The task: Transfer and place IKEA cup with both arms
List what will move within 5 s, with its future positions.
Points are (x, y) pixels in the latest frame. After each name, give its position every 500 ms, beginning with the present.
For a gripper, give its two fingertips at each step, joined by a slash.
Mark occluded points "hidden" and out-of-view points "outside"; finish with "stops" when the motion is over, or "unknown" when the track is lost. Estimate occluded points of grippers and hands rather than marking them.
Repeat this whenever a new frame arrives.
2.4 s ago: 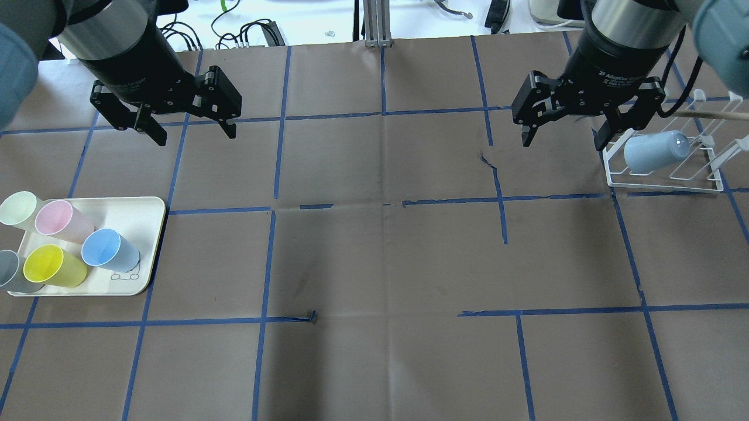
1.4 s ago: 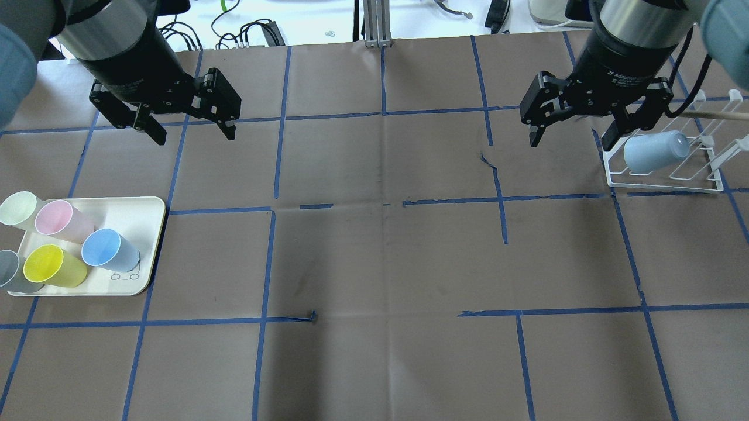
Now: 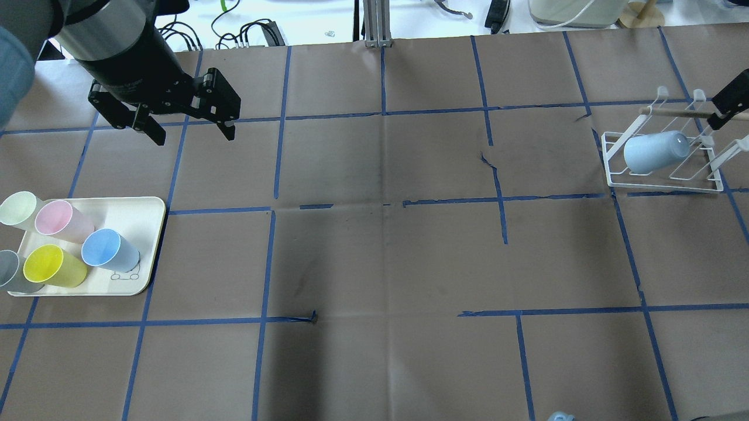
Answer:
light blue cup: (655, 151) (655, 151) (655, 151) (656, 151) (657, 152) (658, 149) (667, 142) (686, 136) (700, 146) (649, 137) (586, 125)
robot's left gripper: (167, 135)/(230, 130) (166, 136)/(229, 131) (166, 136)/(229, 131) (166, 136)/(229, 131) (166, 136)/(229, 131) (165, 136)/(229, 131) (166, 136)/(229, 131) (166, 137)/(230, 132) (167, 138)/(230, 133) (171, 139)/(233, 133) (184, 150)/(239, 135)
robot's right gripper: (715, 122)/outside (683, 129)/(728, 122) (657, 149)/(700, 141) (647, 157)/(689, 149) (645, 159)/(686, 150) (648, 160)/(678, 154) (658, 154)/(689, 148) (673, 150)/(706, 143) (704, 148)/(741, 143) (660, 174)/(686, 178) (599, 163)/(603, 174)

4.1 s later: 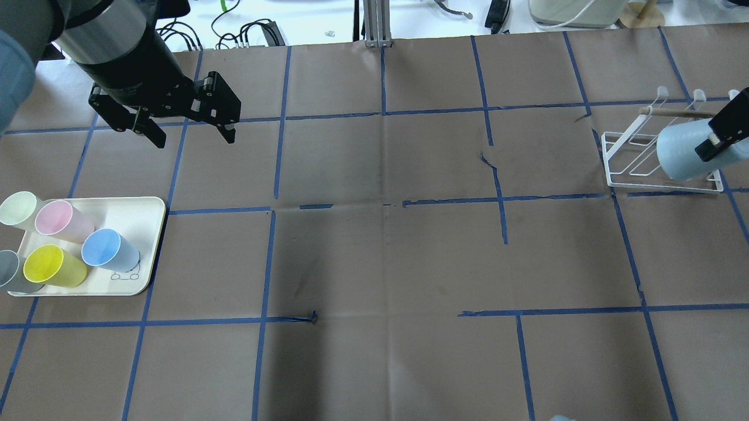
light blue cup: (702, 147) (640, 135) (577, 123) (524, 119) (493, 134) (471, 142) (461, 137) (454, 130) stops
robot's left gripper: (167, 138)/(230, 133) (172, 139)/(234, 132) (182, 153)/(236, 137) (161, 184)/(197, 163) (243, 161)/(257, 119) (307, 107)/(306, 49) (352, 119)/(356, 62) (400, 142)/(411, 89) (412, 143)/(426, 92) (415, 134)/(429, 88) (427, 122)/(434, 102)
robot's right gripper: (703, 151)/(741, 147) (650, 177)/(672, 182) (590, 152)/(591, 166) (532, 108)/(528, 138) (493, 112)/(491, 147) (489, 140)/(489, 173) (477, 134)/(477, 168) (468, 126)/(469, 161) stops

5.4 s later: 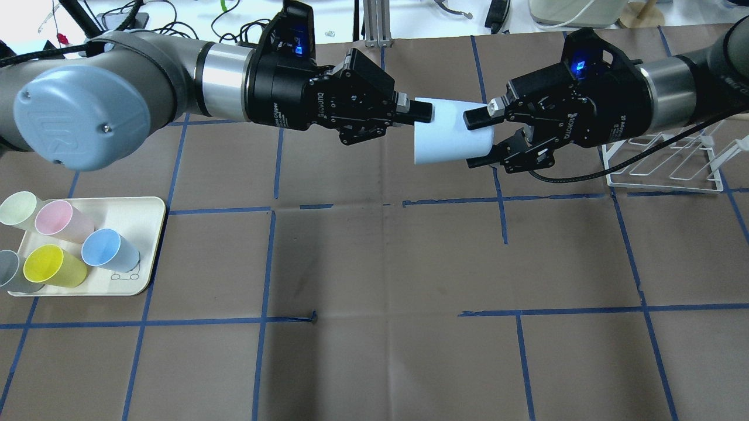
light blue cup: (453, 131) (444, 136) (423, 150) (401, 164) (295, 221) (222, 213) (152, 193) (115, 204) (112, 211) (114, 215) (121, 215)
robot's left gripper: (432, 111)/(433, 109) (433, 110)/(433, 108) (429, 108)/(430, 106) (382, 152)/(383, 150) (302, 212)/(303, 212) (217, 202)/(219, 202) (165, 188)/(166, 189) (124, 202)/(126, 203) (122, 209)/(123, 210) (124, 212)/(126, 213) (106, 195)/(138, 209)
robot's right gripper: (466, 121)/(466, 156) (469, 112)/(469, 153) (487, 94)/(485, 146) (535, 91)/(544, 134) (525, 82)/(567, 108) (506, 98)/(569, 105) (503, 119)/(565, 124) (506, 120)/(569, 126) (512, 110)/(576, 117) (520, 108)/(585, 114) (520, 108)/(585, 115)

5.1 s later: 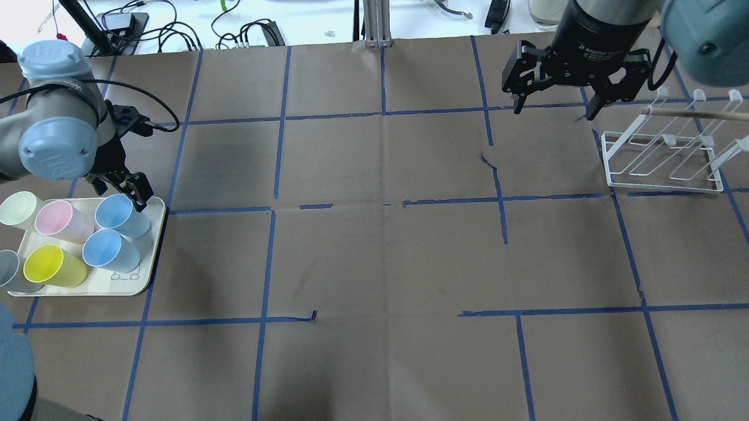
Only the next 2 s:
robot's left gripper: (104, 189)/(140, 204) (141, 143)/(182, 157) (216, 135)/(272, 139) (208, 134)/(270, 138) (174, 133)/(237, 133)

